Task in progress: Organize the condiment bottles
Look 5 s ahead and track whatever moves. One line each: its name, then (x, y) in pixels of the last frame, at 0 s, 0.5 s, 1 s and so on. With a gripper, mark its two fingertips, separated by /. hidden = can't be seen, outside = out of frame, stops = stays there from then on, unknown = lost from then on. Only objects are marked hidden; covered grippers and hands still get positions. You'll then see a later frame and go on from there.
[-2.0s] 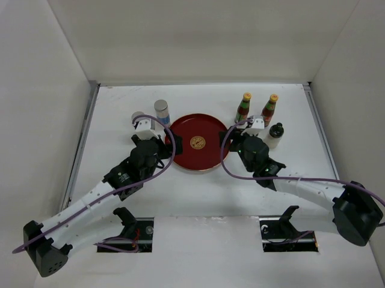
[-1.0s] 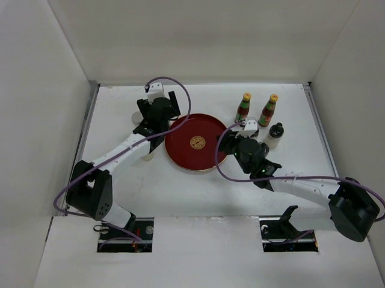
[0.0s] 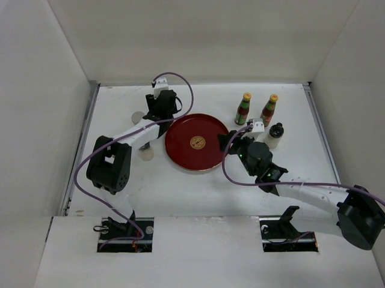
blue-label silver-lid shaker: hidden (177, 108) (186, 119) stops
blue-label silver-lid shaker: (140, 124) (140, 124) (140, 124) (140, 124) hidden hidden hidden hidden (174, 130) stops
robot's left gripper: (156, 107)/(168, 105) (161, 96)/(175, 93) (178, 116)/(191, 116) (177, 112)/(196, 112) (143, 103)/(164, 96) (127, 122)/(146, 114) (131, 123)/(143, 117) (141, 109)/(155, 103) (166, 123)/(180, 121) (166, 125)/(185, 123) (146, 127)/(167, 120)
robot's right gripper: (218, 133)/(230, 133) (221, 133)/(233, 132) (230, 130)/(241, 131) (229, 130)/(241, 131) (229, 130)/(241, 131) (228, 131)/(240, 132) stops

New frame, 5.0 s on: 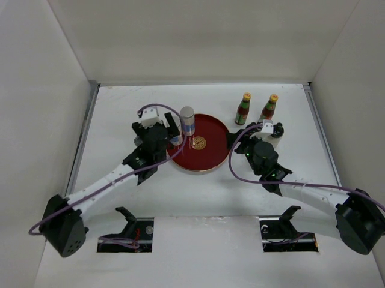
clear-top grinder jar: (144, 148) hidden hidden hidden (173, 148) hidden hidden (179, 146) stops
yellow-cap sauce bottle: (243, 109) (243, 109) (243, 109) (243, 109) (243, 109) (243, 109) (243, 109) (243, 109) (243, 109) (243, 109) (235, 101)
robot's left gripper: (149, 125)/(171, 120) (130, 140)/(150, 131) (134, 142)/(149, 135) (143, 140)/(157, 136) (169, 139)/(183, 139) (173, 137)/(187, 136) (166, 139)/(187, 137) (159, 149)/(166, 147) (157, 151)/(167, 148) (156, 152)/(167, 148) (154, 152)/(165, 148)
robot's right gripper: (226, 133)/(239, 133) (223, 134)/(238, 135) (222, 135)/(237, 135) (222, 135)/(237, 135) (222, 135)/(237, 135) (222, 135)/(237, 135) (230, 132)/(233, 132) (242, 94)/(256, 97) (243, 97)/(256, 98) (243, 93)/(250, 94) (235, 85)/(243, 85)

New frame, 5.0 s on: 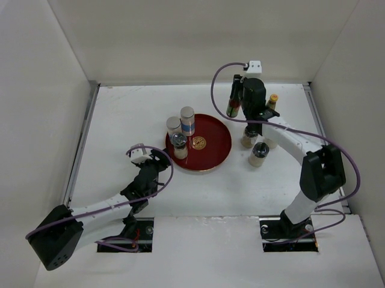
yellow-cap sauce bottle: (235, 101) (211, 108) (206, 113) stops
yellow-cap sauce bottle: (268, 110) (268, 110) (268, 110) (268, 110) (268, 110) (264, 109) (241, 105) (223, 113) (217, 119) stops
robot's right gripper: (233, 85)/(241, 84) (207, 96)/(214, 95) (196, 95)/(210, 93) (250, 80)/(266, 83) (268, 97)/(282, 101) (271, 97)/(278, 99) (237, 92)/(245, 92) (220, 100)/(228, 100) (210, 106)/(224, 104) (244, 107)/(260, 110) (244, 127)/(260, 129)

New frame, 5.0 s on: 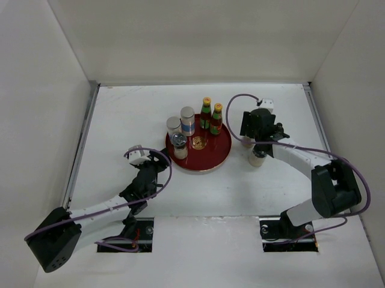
black-cap brown spice jar: (250, 135) (240, 124) (211, 132) (201, 136) stops
dark-top grinder jar: (259, 155) (259, 155) (259, 155) (259, 155) (259, 155) (259, 155) (257, 152) (217, 150) (201, 152) stops
robot's left gripper: (153, 153)/(165, 148) (146, 154)/(158, 147) (145, 156)/(158, 148) (145, 157)/(158, 149) (146, 156)/(160, 149) stops
robot's right gripper: (244, 127)/(260, 129) (242, 116)/(256, 117) (202, 128)/(215, 126) (194, 128)/(209, 125) (236, 120)/(255, 122) (253, 147)/(273, 151) (253, 145)/(267, 148) (209, 142)/(223, 140) (190, 147)/(207, 143) (252, 120)/(272, 126) (269, 125)/(287, 132)

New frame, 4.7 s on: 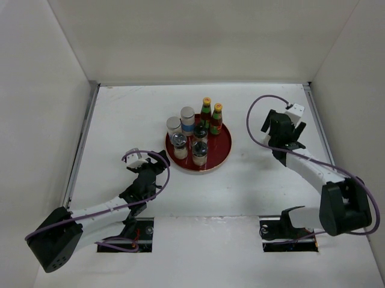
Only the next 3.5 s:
black-cap white bottle: (274, 136) (260, 134) (245, 133) (222, 139) (214, 140) stops
robot's left gripper: (149, 157)/(163, 150) (149, 158)/(163, 151) (149, 158)/(163, 151) (149, 158)/(164, 151) (146, 156)/(163, 147) (144, 149)/(163, 140) (139, 159)/(157, 147) (139, 158)/(156, 145)
robot's right gripper: (271, 123)/(290, 131) (272, 125)/(284, 130) (242, 123)/(255, 125) (211, 132)/(224, 131) (215, 123)/(235, 123) (231, 132)/(251, 135) (259, 127)/(274, 137) (263, 126)/(276, 139)

